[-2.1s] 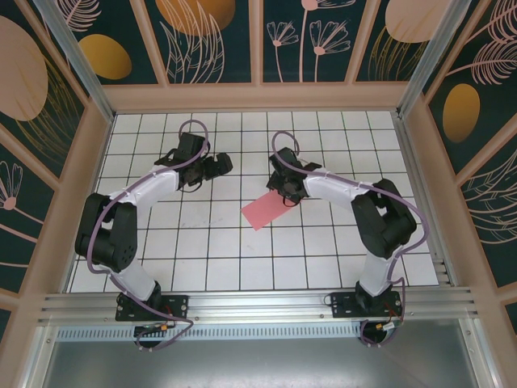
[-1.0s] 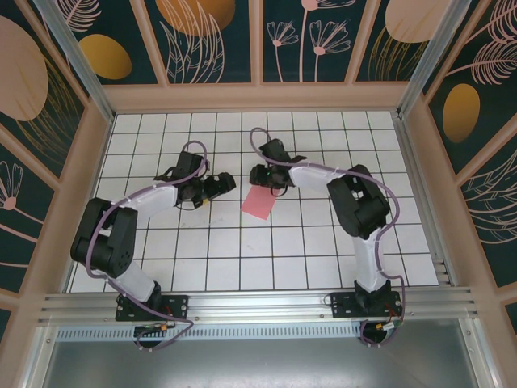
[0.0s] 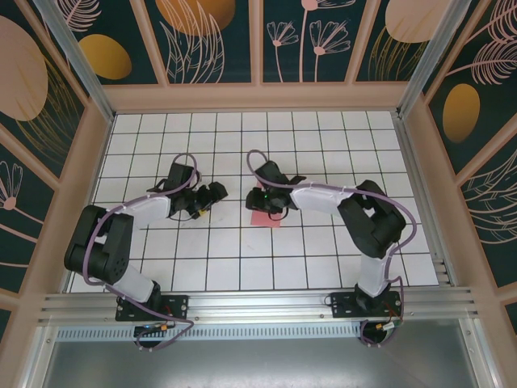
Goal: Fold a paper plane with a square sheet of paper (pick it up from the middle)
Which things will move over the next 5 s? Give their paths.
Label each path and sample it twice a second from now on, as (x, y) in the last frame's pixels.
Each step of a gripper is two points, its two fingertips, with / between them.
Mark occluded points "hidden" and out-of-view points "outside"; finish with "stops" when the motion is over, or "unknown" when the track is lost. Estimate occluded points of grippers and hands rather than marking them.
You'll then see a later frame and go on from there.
robot's left gripper: (209, 208)/(225, 196) (230, 215)/(245, 204) (241, 218)/(256, 207) (248, 221)/(262, 209) (253, 220)/(265, 209) (258, 213)/(268, 203) (259, 213)/(267, 205) (260, 213)/(268, 204) (260, 213)/(267, 206) stops
robot's right gripper: (251, 204)/(261, 206) (271, 190)/(281, 193) (273, 191)/(282, 195) (273, 190)/(282, 195) (273, 190)/(282, 195) (277, 193)/(281, 195) (276, 199)/(280, 201) (272, 209)/(274, 210) (278, 205)/(281, 207) (270, 206)/(275, 208) (267, 206)/(269, 207)

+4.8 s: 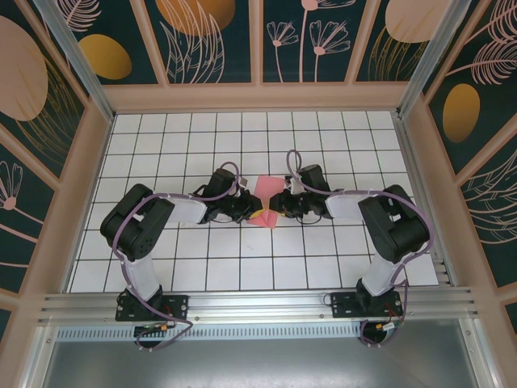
robot's right gripper: (268, 207)/(272, 209) (270, 206)/(271, 206) (276, 207)/(276, 207) (279, 206)/(279, 206) (278, 205)/(278, 205) (277, 205)/(278, 205) (277, 204)/(277, 204) (277, 204)/(277, 204) (277, 204)/(277, 204) (276, 202)/(278, 203) (277, 200)/(279, 200)

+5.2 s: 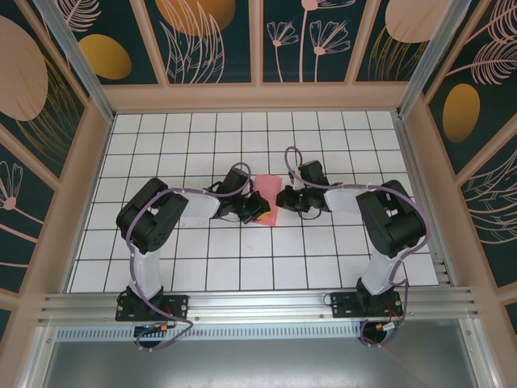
robot's left gripper: (268, 213)/(270, 211) (267, 212)/(270, 210) (266, 200)/(269, 198) (259, 202)/(261, 201) (258, 203)/(260, 201) (257, 203)/(259, 202) (256, 204)/(258, 203) (256, 205)/(257, 204) stops
robot's right gripper: (276, 203)/(278, 203) (274, 201)/(275, 201) (274, 201)/(275, 201) (273, 201)/(275, 201) (268, 201)/(270, 201) (266, 217)/(267, 217) (267, 220)/(269, 221) (271, 225)/(272, 225) (276, 211)/(277, 211) (266, 217)/(267, 217) (267, 220)/(268, 220)

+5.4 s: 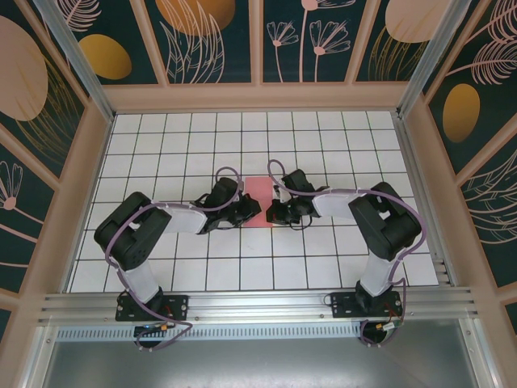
robot's left gripper: (260, 210)/(261, 209) (263, 214)/(264, 214) (262, 216)/(262, 215) (255, 207)/(256, 206) (249, 202)/(250, 202) (240, 193)/(241, 192) (256, 200)/(257, 200) (256, 207)/(256, 207) (255, 207)/(256, 206) (255, 205)/(263, 200) (244, 202)/(253, 197)
robot's right gripper: (267, 220)/(268, 220) (267, 220)/(268, 220) (267, 220)/(268, 221) (268, 221)/(268, 221) (268, 221)/(268, 221) (268, 221)/(268, 221) (267, 219)/(268, 219) (261, 214)/(262, 214) (269, 223)/(269, 223) (279, 215)/(282, 216) (270, 196)/(279, 199)

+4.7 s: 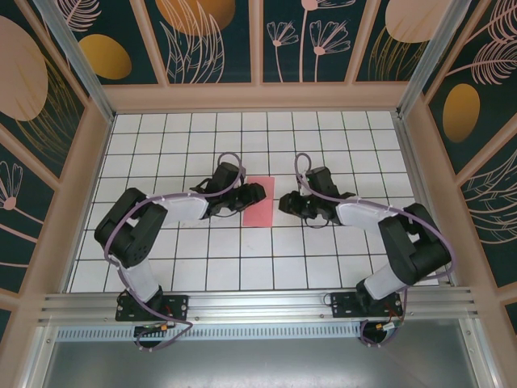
pink folded paper: (259, 202) (259, 201) (259, 201) (259, 200) (259, 195) (258, 190) (232, 160) (216, 155) (226, 165) (245, 171) (246, 183)
robot's left gripper: (254, 201)/(264, 195) (242, 204)/(250, 197) (246, 207)/(253, 201) (250, 208)/(256, 202) (257, 202)/(259, 200) (257, 195)/(257, 195) (234, 156)/(234, 156) (224, 165)/(225, 165) (236, 177)/(237, 177) (244, 183)/(256, 186) (240, 155)/(269, 157)
robot's right gripper: (280, 206)/(286, 208) (268, 196)/(275, 198) (269, 198)/(269, 198) (273, 200)/(273, 200) (273, 199)/(275, 200) (300, 168)/(314, 177) (315, 186)/(330, 197) (316, 185)/(333, 199) (318, 185)/(335, 200) (323, 182)/(340, 196) (312, 184)/(330, 195)

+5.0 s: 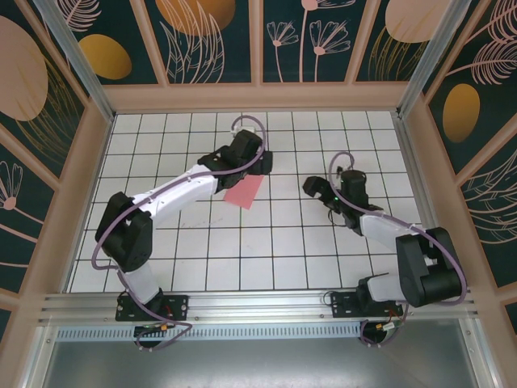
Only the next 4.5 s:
pink folded paper: (246, 183) (246, 183) (256, 191) (267, 198) (277, 205) stops
robot's left gripper: (236, 156)/(264, 157) (181, 171)/(208, 161) (172, 181)/(197, 168) (184, 179)/(208, 168) (223, 181)/(235, 176) (266, 193)/(270, 191) (268, 199)/(270, 198) stops
robot's right gripper: (307, 183)/(326, 194) (239, 174)/(254, 178) (225, 175)/(239, 178) (248, 200)/(263, 197) (273, 190)/(288, 195) (289, 206)/(301, 215) (286, 210)/(297, 219) (282, 217)/(292, 225) (279, 216)/(286, 222) (283, 222)/(291, 229)

